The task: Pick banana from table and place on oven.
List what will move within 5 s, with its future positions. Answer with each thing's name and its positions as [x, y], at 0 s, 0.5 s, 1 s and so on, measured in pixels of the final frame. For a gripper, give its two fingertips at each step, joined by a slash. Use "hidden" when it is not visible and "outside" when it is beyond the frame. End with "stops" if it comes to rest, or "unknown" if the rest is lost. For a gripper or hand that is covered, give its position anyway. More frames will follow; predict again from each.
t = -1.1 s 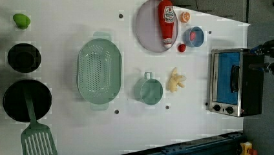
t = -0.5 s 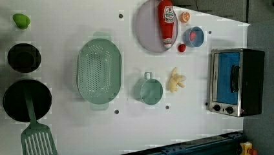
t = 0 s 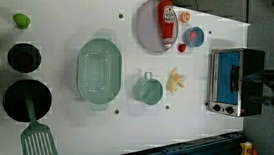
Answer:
peeled toy banana: [176, 80] [176, 80] [176, 80] [176, 80] [177, 80] [179, 80] [216, 77] [253, 75] [272, 77] [270, 85] [266, 90]
black robot gripper: [242, 79]/[249, 98] [191, 81]/[203, 94] [186, 71]/[196, 84] [181, 75]/[190, 85] [176, 79]/[183, 86] [172, 83]/[177, 87] outside outside outside outside [269, 87]/[264, 94]

